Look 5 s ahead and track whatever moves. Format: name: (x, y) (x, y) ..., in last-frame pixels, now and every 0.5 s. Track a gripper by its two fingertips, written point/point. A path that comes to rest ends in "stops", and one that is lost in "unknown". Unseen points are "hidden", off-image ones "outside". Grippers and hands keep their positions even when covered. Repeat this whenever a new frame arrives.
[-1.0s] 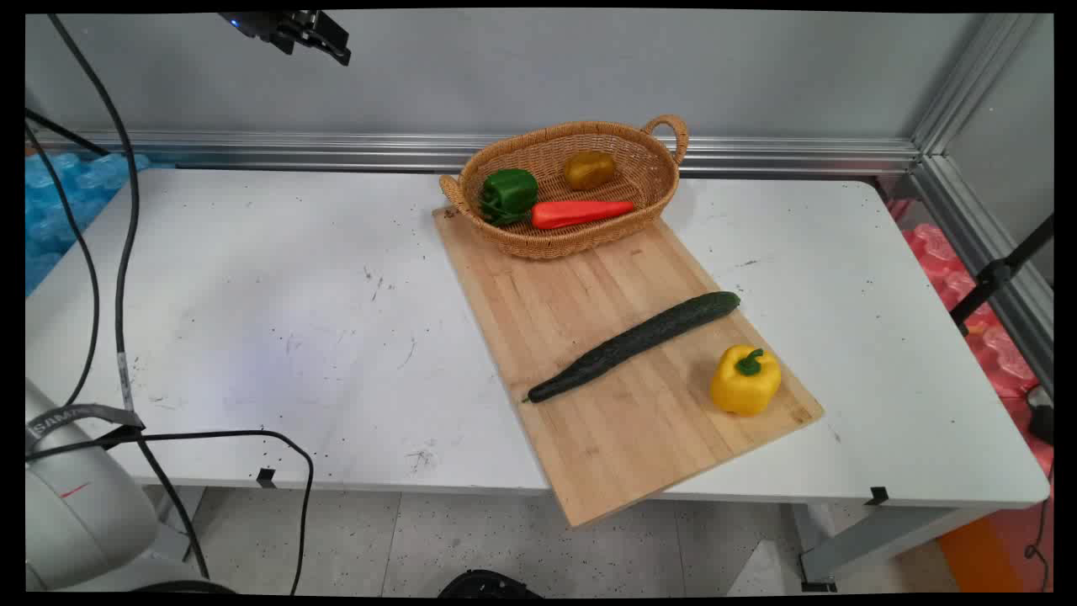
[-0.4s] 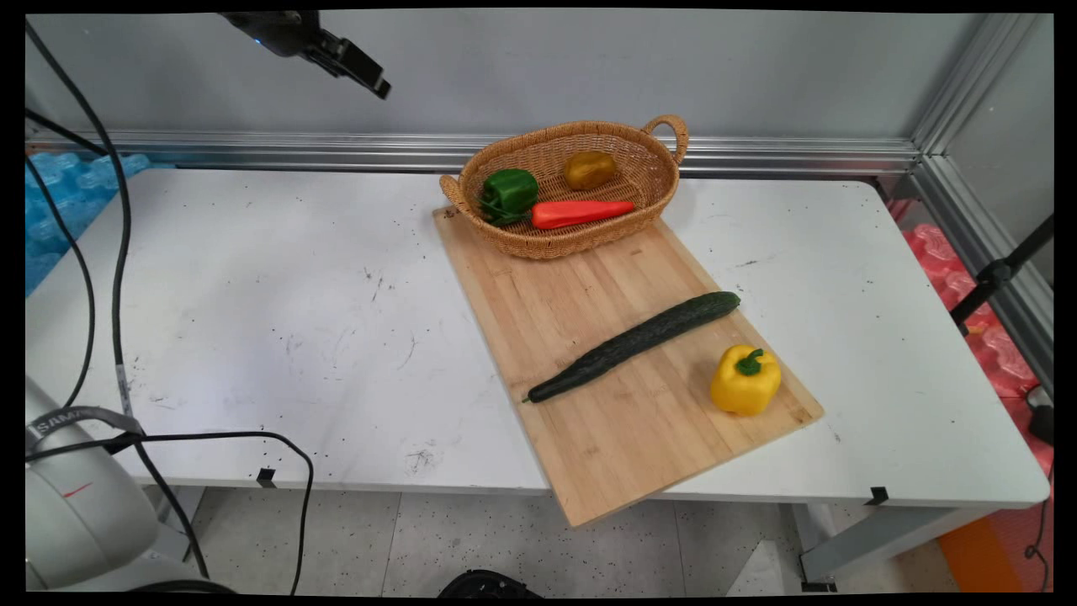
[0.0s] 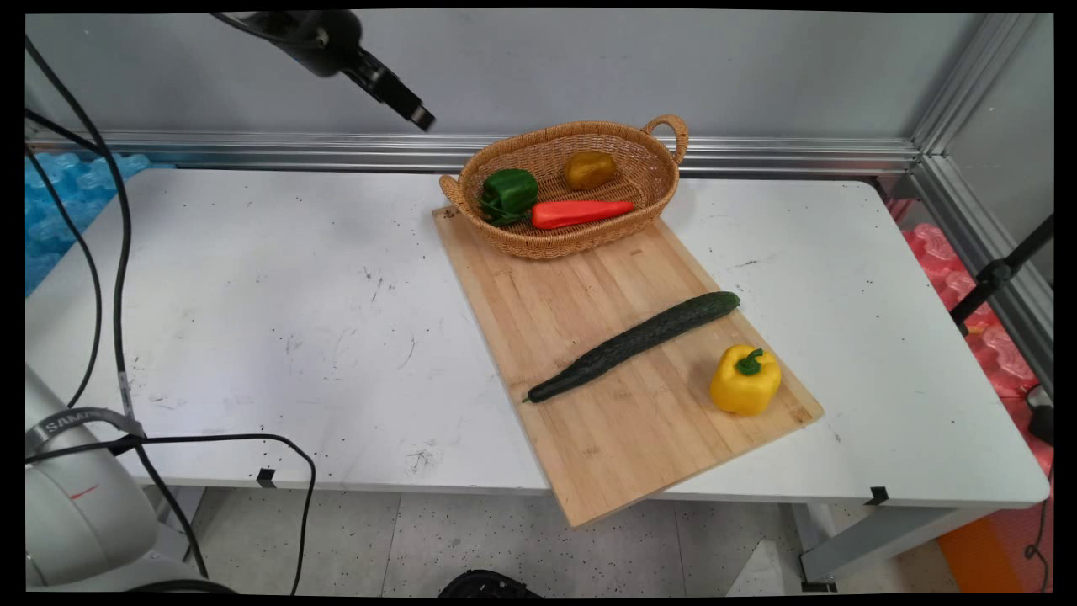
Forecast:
dark green cucumber: (634, 342) (634, 342) (634, 342) (634, 342) (634, 342) (634, 342) (634, 342) (636, 343) (637, 343) (632, 320) (619, 256)
black robot gripper: (429, 126)/(411, 109) (487, 178)/(467, 155) (550, 232)/(527, 201) (602, 275)/(579, 240) (640, 313)/(617, 274) (659, 342)/(635, 301) (665, 359)/(642, 319) (661, 363)/(643, 330) (652, 353)/(642, 333) (645, 329)/(635, 309) (629, 267)/(619, 247)

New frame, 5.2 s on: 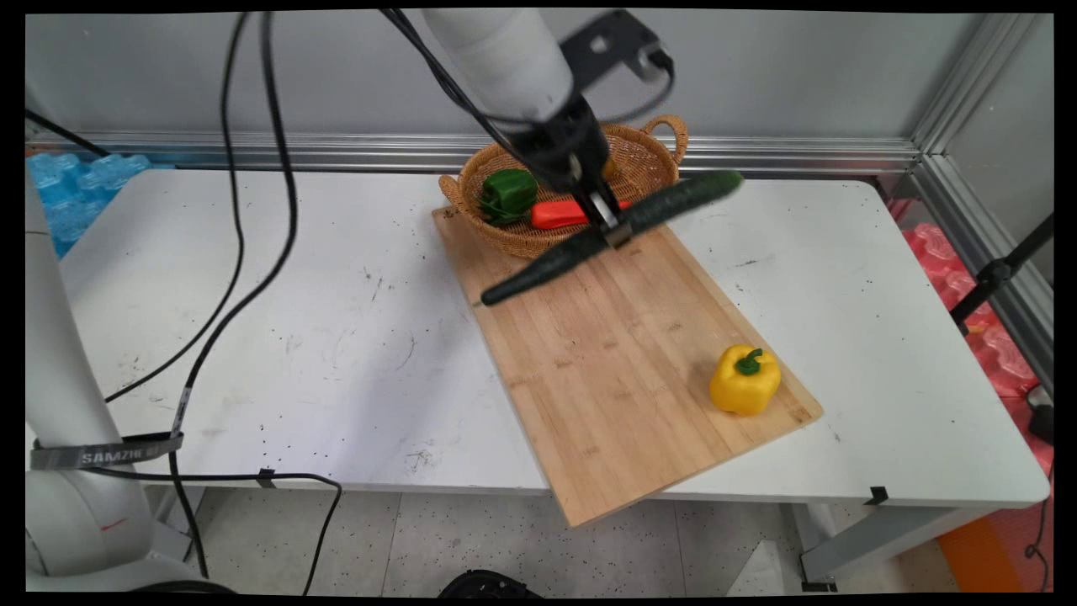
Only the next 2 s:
dark green cucumber: (614, 231) (570, 169) (557, 145) (568, 152) (579, 173)
black robot gripper: (623, 242)/(612, 222) (578, 176)/(568, 159) (565, 153)/(557, 138) (578, 158)/(568, 145) (591, 180)/(579, 167)

